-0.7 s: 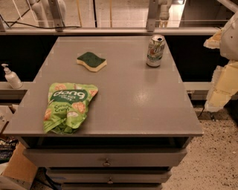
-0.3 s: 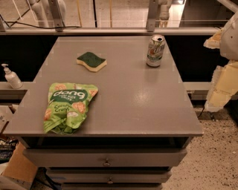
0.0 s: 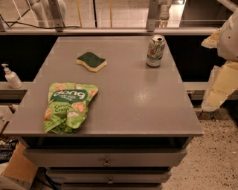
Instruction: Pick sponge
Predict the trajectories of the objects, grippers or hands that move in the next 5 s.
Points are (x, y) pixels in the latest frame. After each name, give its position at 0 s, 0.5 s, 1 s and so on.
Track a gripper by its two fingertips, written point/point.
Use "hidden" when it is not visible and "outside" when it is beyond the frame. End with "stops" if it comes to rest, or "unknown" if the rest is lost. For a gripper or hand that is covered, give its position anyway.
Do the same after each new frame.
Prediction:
robot gripper: (206, 108)/(202, 45) (182, 105)/(185, 46) (160, 103)/(168, 50) (139, 102)/(151, 54) (118, 101)/(135, 58) (109, 95)/(130, 55) (99, 89)/(125, 53) (93, 79)/(119, 49) (85, 75)/(112, 48) (79, 74)/(105, 50) (81, 72)/(102, 53)

